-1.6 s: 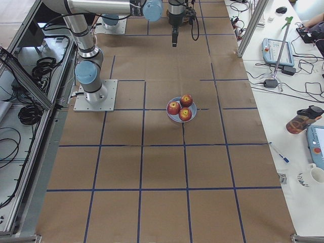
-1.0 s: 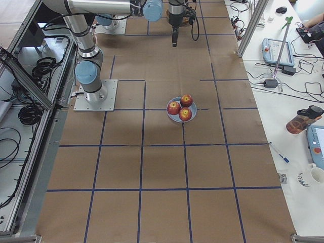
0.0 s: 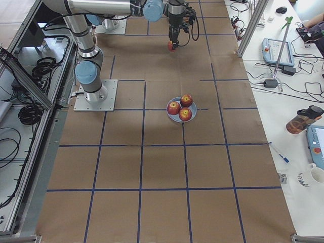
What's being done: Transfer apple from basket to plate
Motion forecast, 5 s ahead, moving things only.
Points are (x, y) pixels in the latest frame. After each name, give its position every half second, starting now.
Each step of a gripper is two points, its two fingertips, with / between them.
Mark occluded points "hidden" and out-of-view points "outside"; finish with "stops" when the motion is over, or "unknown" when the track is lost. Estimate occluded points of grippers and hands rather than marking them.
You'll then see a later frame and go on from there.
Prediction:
right gripper: (175, 47)/(174, 41) (175, 47)/(174, 41) (175, 47)/(174, 40) (175, 46)/(175, 40) (175, 46)/(175, 40) (177, 44)/(177, 38) (180, 42)/(180, 36) (180, 44)/(179, 39) (178, 48)/(177, 43) (175, 52)/(175, 47) (173, 57)/(173, 52)

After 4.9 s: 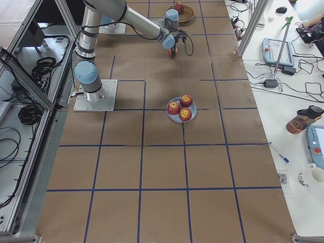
red-yellow apple: (172, 52) (175, 57) (177, 63) (180, 69) (180, 87) (180, 100) (181, 101) stops
right gripper: (173, 56)/(173, 51) (176, 62)/(176, 57) (180, 69)/(179, 62) (183, 75)/(182, 68) (183, 93)/(181, 86) (184, 106)/(181, 98) (185, 107)/(182, 99) (186, 108)/(183, 100) (187, 102)/(184, 93) (188, 94)/(185, 85) (190, 87)/(186, 77)

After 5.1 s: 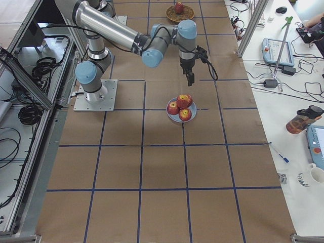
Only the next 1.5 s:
right gripper: (190, 86)/(186, 75) (177, 58)/(176, 51) (174, 51)/(173, 45) (171, 47)/(171, 41)

